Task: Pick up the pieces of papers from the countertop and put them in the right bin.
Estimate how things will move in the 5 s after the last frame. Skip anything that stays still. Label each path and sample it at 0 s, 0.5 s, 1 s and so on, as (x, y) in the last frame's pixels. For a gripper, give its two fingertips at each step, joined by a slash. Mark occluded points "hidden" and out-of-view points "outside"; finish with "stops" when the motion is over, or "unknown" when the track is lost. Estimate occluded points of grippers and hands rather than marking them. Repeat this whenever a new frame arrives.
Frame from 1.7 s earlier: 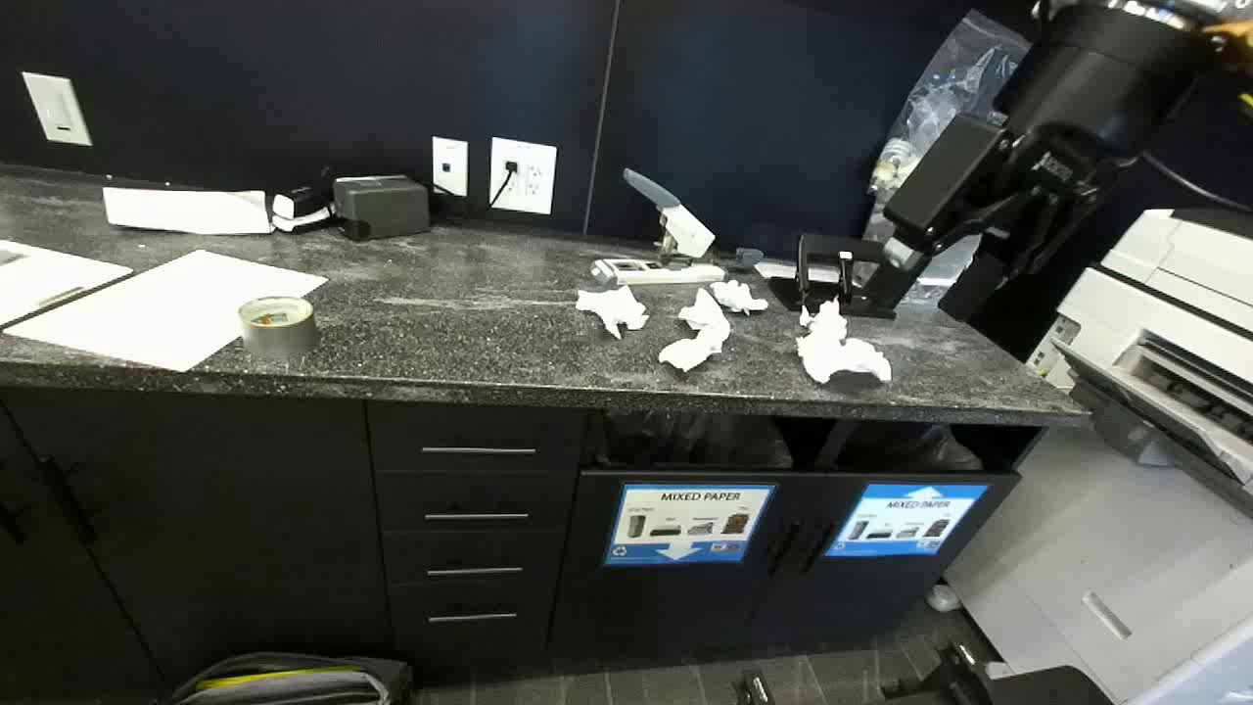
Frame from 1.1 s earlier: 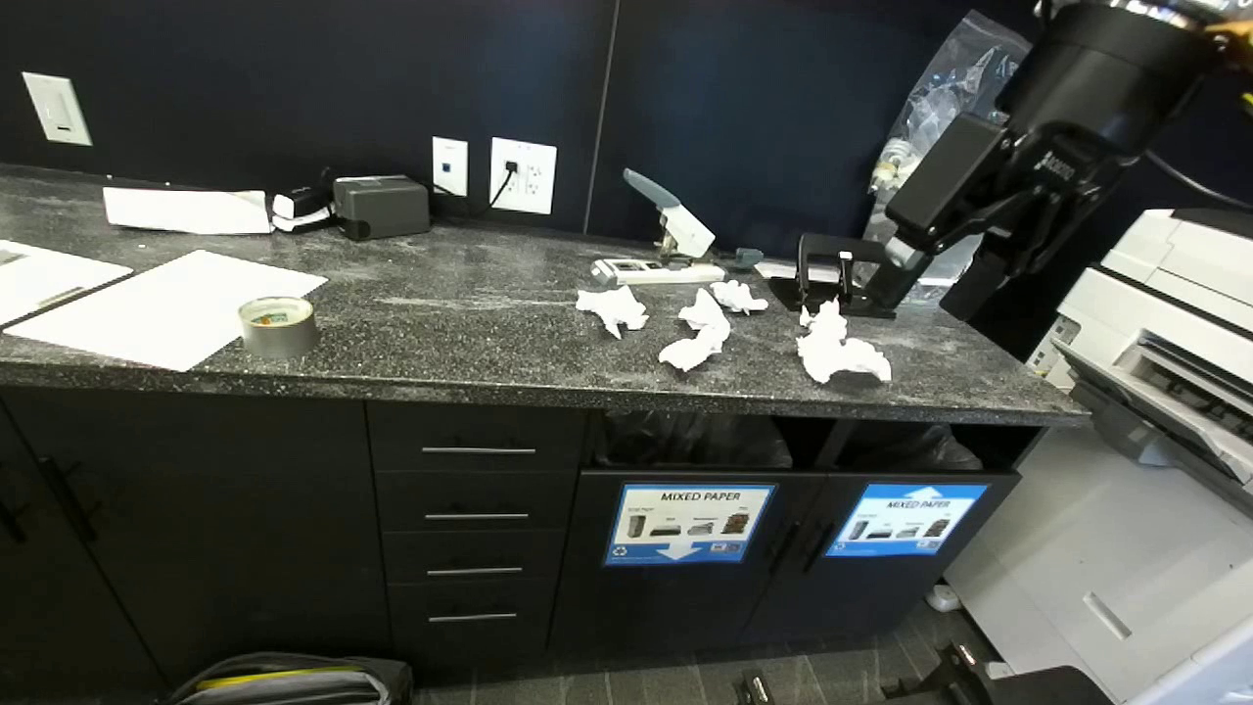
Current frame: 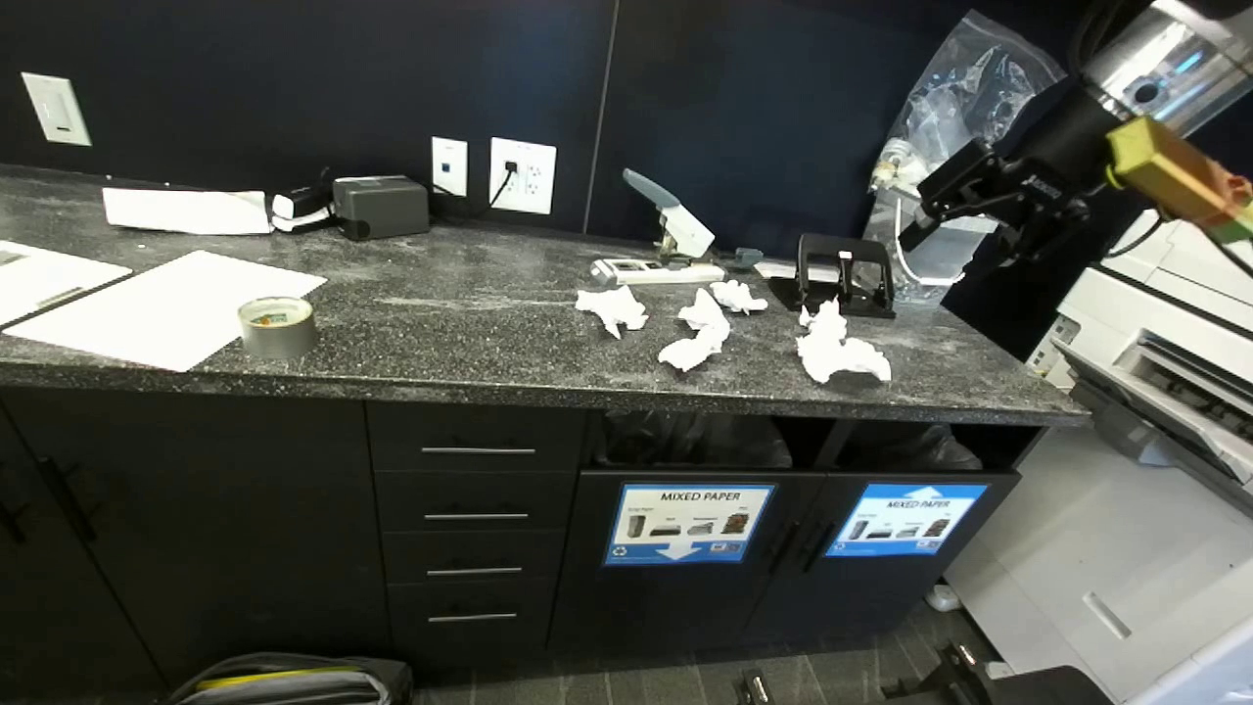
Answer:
large crumpled white paper: (842, 358) (842, 358) (842, 358) (842, 358) (842, 358) (842, 359) (847, 366) (860, 382) (867, 380) (927, 404) (987, 429)
gripper: (964, 274)/(904, 248) (913, 299)/(855, 274) (896, 332)/(840, 314) (880, 333)/(825, 319) (881, 345)/(827, 333) (876, 361)/(823, 349) (872, 373)/(820, 362) (864, 385)/(833, 379) (865, 391)/(859, 390) (917, 413)/(912, 412) (992, 442)/(987, 442)

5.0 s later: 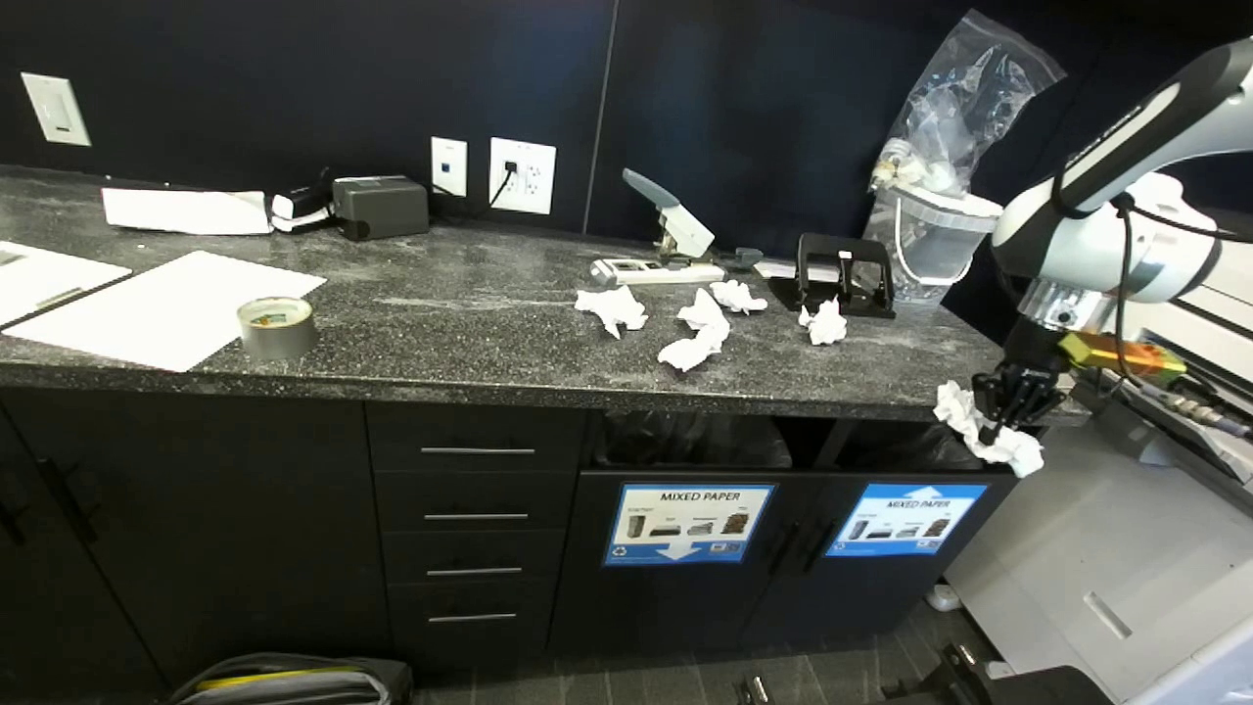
large crumpled white paper: (987, 429) (985, 446) (982, 463) (973, 475) (949, 475) (915, 454) (918, 449) (916, 444) (892, 443) (883, 443) hidden
gripper: (992, 442)/(987, 442) (1038, 475)/(1034, 476) (1023, 498)/(1020, 500) (980, 481)/(977, 484) (957, 493)/(954, 496) (912, 461)/(909, 463) (918, 454)/(915, 456) (920, 448)/(917, 449) (891, 443)/(888, 444) (884, 440)/(876, 442) (908, 436)/(882, 442)

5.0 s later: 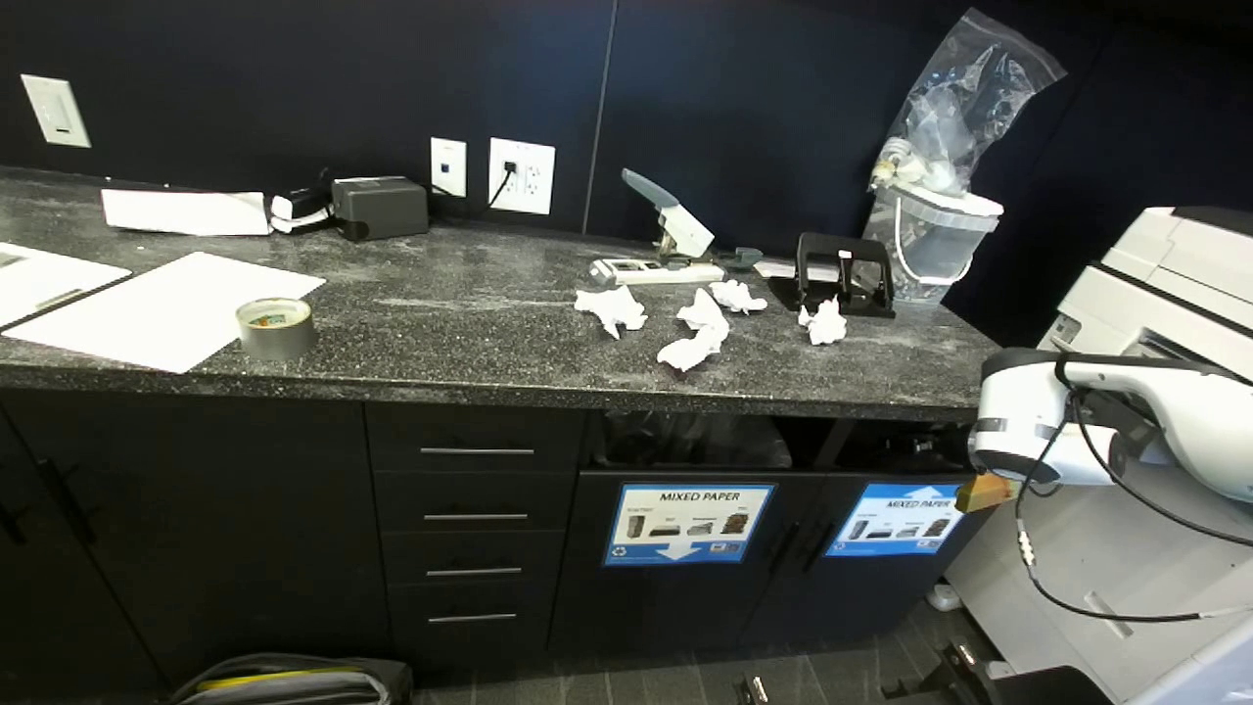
gripper: (908, 436)/(882, 442) (949, 444)/(911, 455) (984, 475)/(943, 488) (995, 470)/(963, 483) (984, 354)/(955, 356) (937, 261)/(903, 250) (905, 286)/(865, 277) (885, 306)/(844, 296) (865, 312)/(825, 300) (858, 321)/(818, 308) (857, 331)/(817, 320)

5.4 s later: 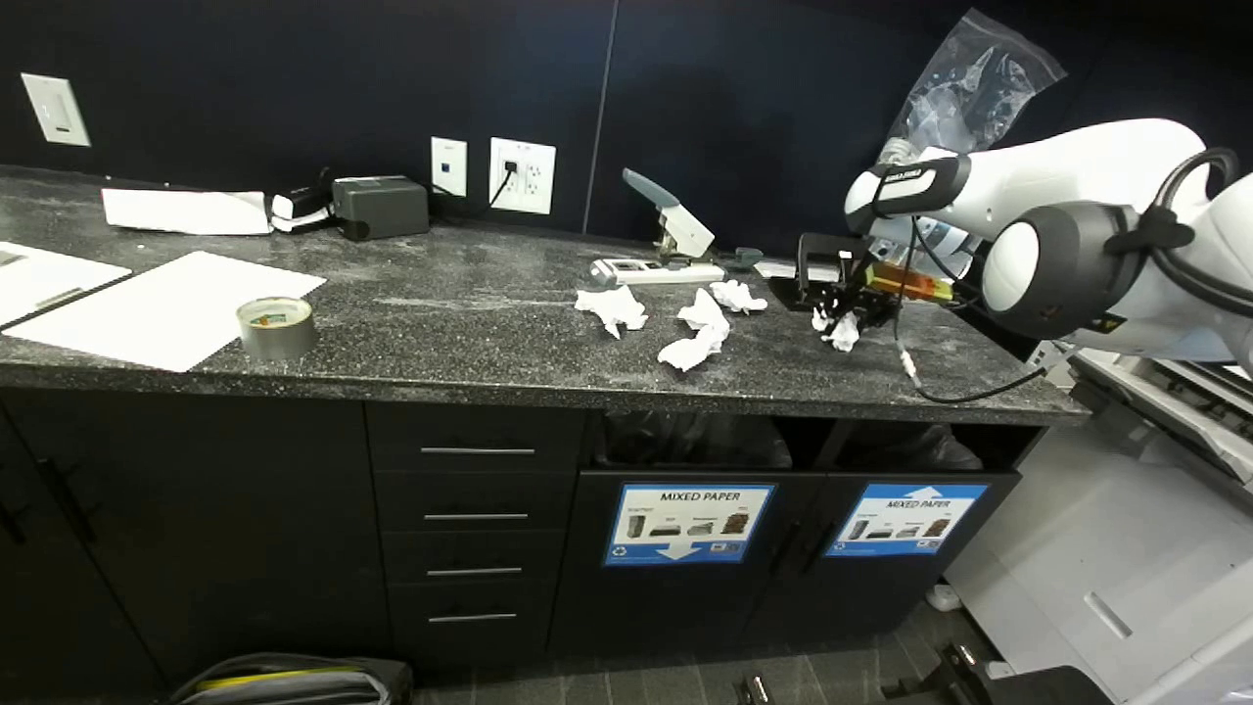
crumpled white paper: (836, 327) (854, 338) (900, 336) (956, 348) (1004, 393) (1017, 466) (996, 497) (965, 477) (939, 459) (931, 445) (921, 438)
gripper: (853, 339)/(831, 334) (865, 351)/(859, 350) (911, 351)/(904, 350) (973, 359)/(968, 359) (1015, 402)/(1012, 403) (1041, 510)/(1038, 511) (991, 506)/(987, 508) (967, 472)/(962, 473) (929, 467)/(925, 467) (926, 448)/(921, 448) (921, 435)/(917, 435)

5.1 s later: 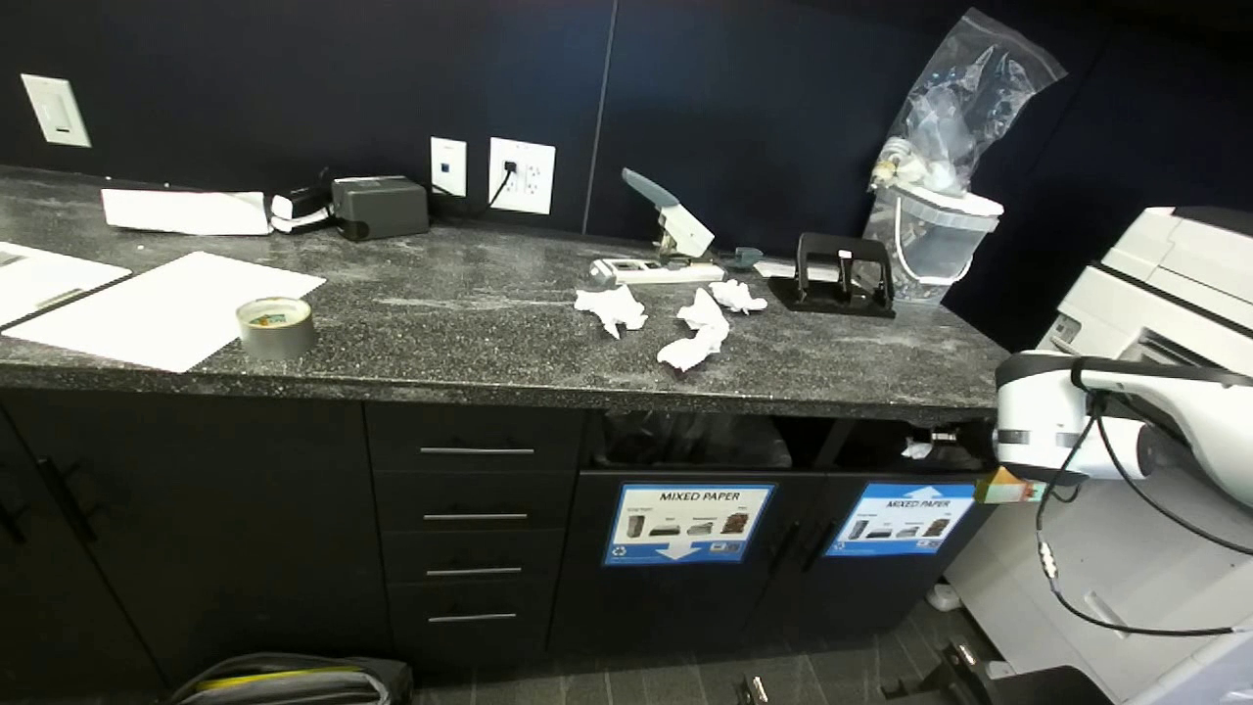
crumpled white paper: (920, 437) (913, 443) (911, 445) (902, 445) (871, 446) hidden hidden hidden hidden hidden hidden
gripper: (918, 434)/(913, 434) (911, 452)/(906, 452) (907, 450)/(903, 450) (912, 453)/(904, 453) (916, 439)/(889, 438) (915, 456)/(880, 459) (930, 449)/(893, 458) (962, 493)/(924, 506) (958, 536)/(923, 559) (945, 540)/(924, 574) (943, 466)/(927, 494)

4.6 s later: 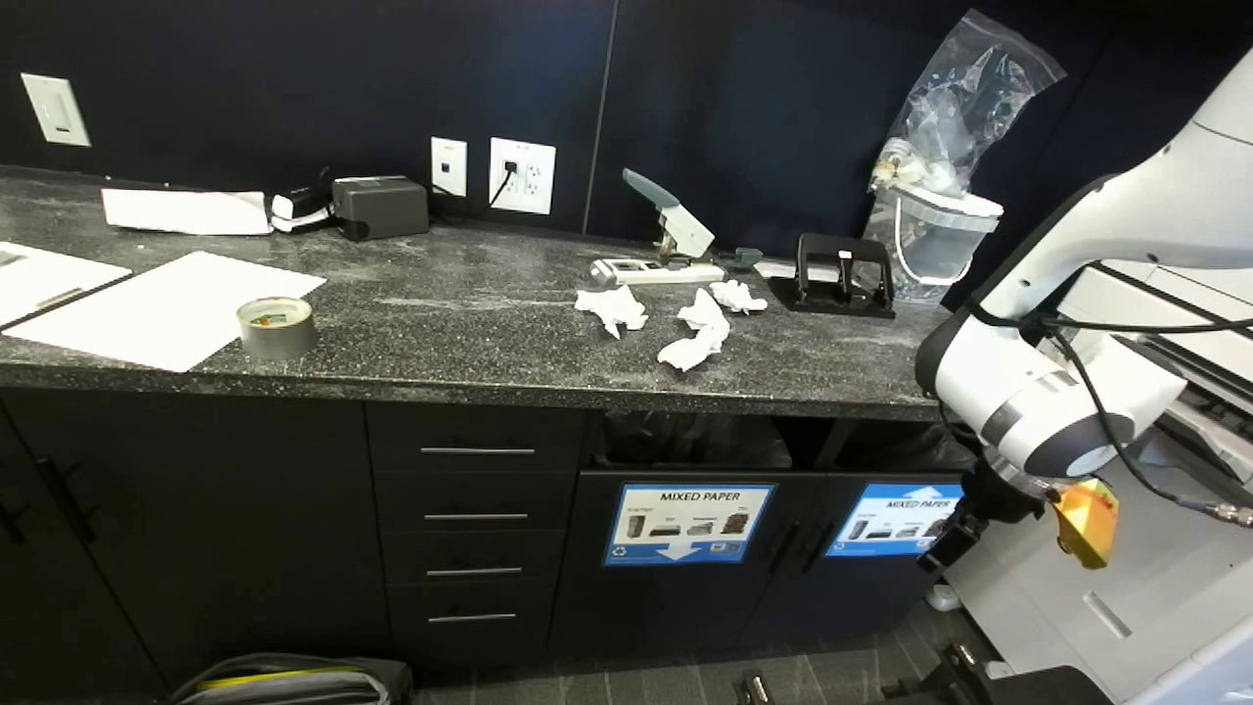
gripper: (944, 531)/(925, 565) (940, 443)/(925, 469) (903, 305)/(877, 316) (844, 229)/(808, 228) (823, 246)/(792, 247) (800, 266)/(777, 270) (774, 277)/(751, 277) (757, 287)/(733, 284) (754, 290)/(729, 288) (754, 300)/(728, 298) (750, 304)/(728, 303)

